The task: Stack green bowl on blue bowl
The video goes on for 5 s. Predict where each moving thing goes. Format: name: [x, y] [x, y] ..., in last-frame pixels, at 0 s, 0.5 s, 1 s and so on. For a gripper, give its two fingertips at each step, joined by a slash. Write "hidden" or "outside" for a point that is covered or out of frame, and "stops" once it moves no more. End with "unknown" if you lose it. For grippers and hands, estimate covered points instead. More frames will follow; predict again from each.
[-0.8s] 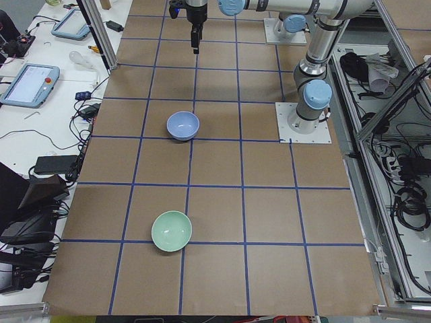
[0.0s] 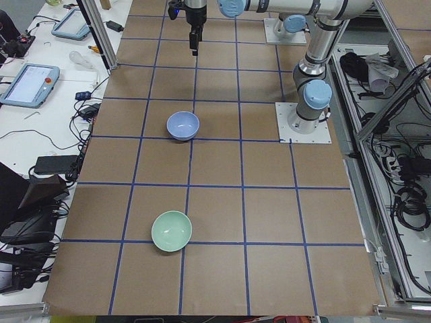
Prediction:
green bowl: [172, 231] [172, 231] [172, 231] [172, 231] [172, 231] [172, 231] [171, 231] [171, 232] [168, 232] [158, 207] [161, 168]
robot gripper: [195, 56]/[195, 50] [195, 97]/[192, 91] [194, 139]/[189, 132] [192, 187]/[184, 185] [190, 210]/[182, 212] [190, 222]/[182, 224] [189, 228]/[183, 230] [188, 227]/[184, 229] [187, 226]/[183, 228] [179, 207]/[176, 207] [181, 169]/[177, 169]

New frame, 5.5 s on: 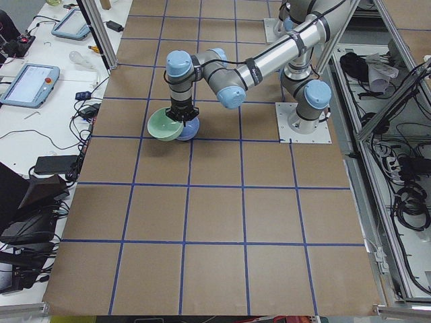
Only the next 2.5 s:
green bowl: [166, 124] [174, 124] [182, 123] stops
robot gripper: [185, 125]/[181, 125] [193, 123]/[187, 124] [200, 120]/[193, 121] [201, 100]/[196, 99] [203, 81]/[199, 77] [204, 61]/[201, 55]

